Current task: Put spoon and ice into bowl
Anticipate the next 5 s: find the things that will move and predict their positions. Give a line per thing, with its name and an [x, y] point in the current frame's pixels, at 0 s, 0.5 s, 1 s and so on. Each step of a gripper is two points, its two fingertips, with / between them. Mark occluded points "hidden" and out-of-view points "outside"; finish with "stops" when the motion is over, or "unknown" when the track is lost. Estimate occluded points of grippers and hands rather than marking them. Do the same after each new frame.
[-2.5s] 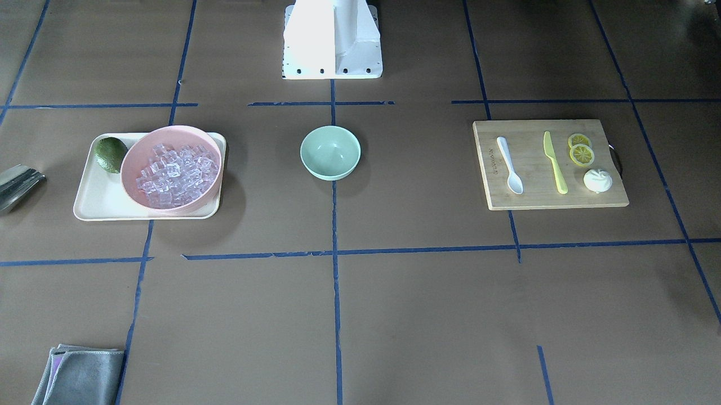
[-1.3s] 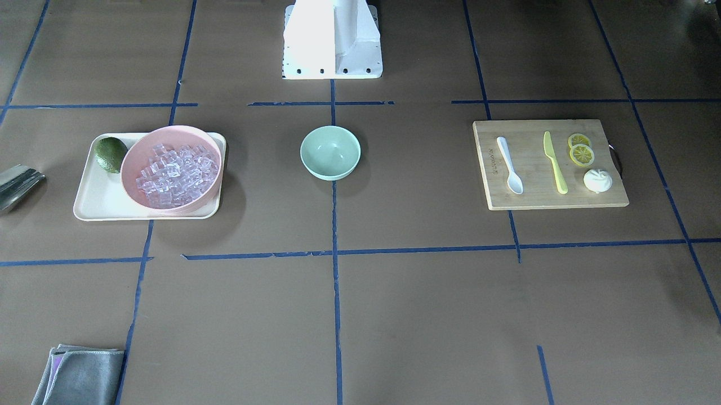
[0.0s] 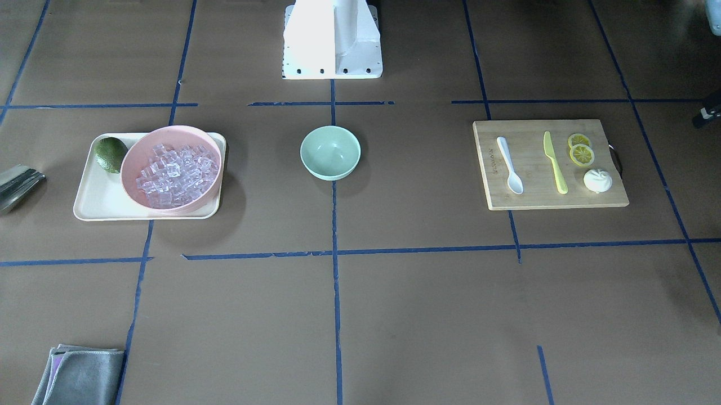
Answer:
white plastic spoon: [510, 168] [510, 168] [510, 168] [510, 168] [510, 168] [510, 168] [510, 168] [511, 167] [492, 161] [442, 150] [392, 139]
robot's left gripper: outside/[696, 124] [670, 136]/[630, 135] [581, 151]/[546, 154] [543, 160]/[508, 164] [529, 164]/[498, 168] [521, 165]/[494, 169] [519, 166]/[500, 169] [512, 167]/[505, 168] [509, 161]/[503, 161] [486, 148]/[480, 149] [412, 133]/[406, 134]
robot's right gripper: outside outside outside outside outside outside outside outside outside outside [27, 139]/outside

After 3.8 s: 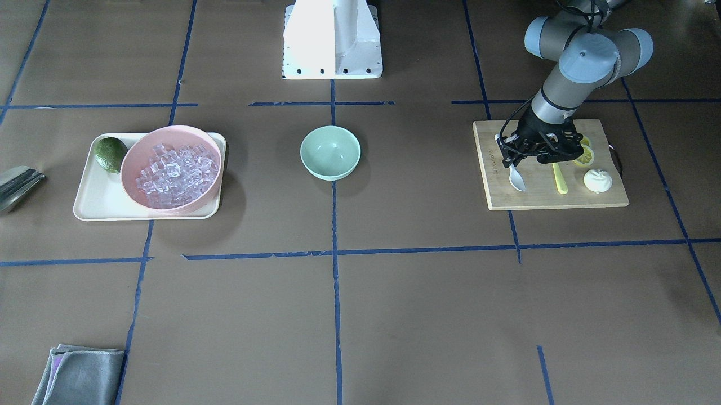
white plastic spoon: [511, 165] [461, 154] [411, 144] [361, 133] [340, 134] [334, 138] [331, 141] stops
robot's left gripper: [511, 165]/[505, 166] [500, 151]/[494, 152] [444, 142]/[438, 143] [364, 125]/[358, 126] [336, 134]/[330, 135] [332, 130]/[327, 132] [345, 128]/[318, 136] [382, 130]/[345, 139] [462, 111]/[421, 115] [531, 96]/[487, 97] [567, 92]/[522, 92]
robot's right gripper: outside outside outside [59, 140]/[13, 142] [98, 143]/[53, 143] [118, 144]/[72, 145] [133, 144]/[88, 144] [164, 148]/[118, 148] [181, 157]/[137, 158] [190, 167]/[148, 168] [196, 168]/[159, 169]

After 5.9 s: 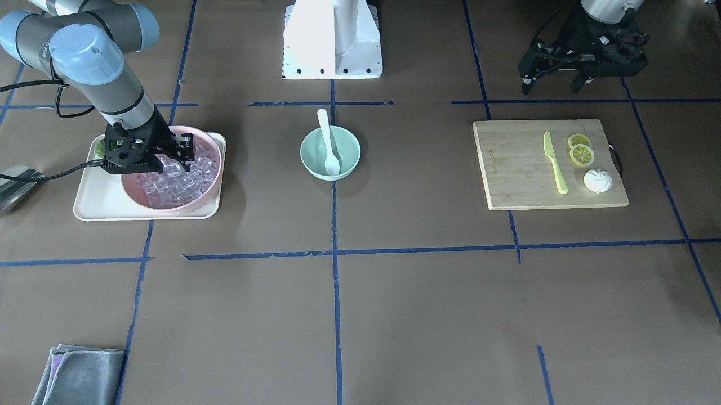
clear ice cube: [172, 170] [172, 162] [193, 153] [261, 141] [311, 138] [324, 149] [337, 160] stops
robot's left gripper: [569, 91]/[524, 92] [570, 92]/[525, 93] [577, 92]/[532, 93] [630, 96]/[582, 96] [700, 108]/[651, 106] outside/[697, 107] outside/[702, 108] outside outside outside outside
robot's right gripper: [189, 170]/[161, 171] [177, 172]/[166, 172] [195, 152]/[184, 153] [272, 136]/[261, 137] [325, 140]/[314, 141] [340, 141]/[329, 142] [350, 137]/[324, 140] [319, 136]/[274, 138] [190, 148]/[136, 155] [18, 166]/outside outside

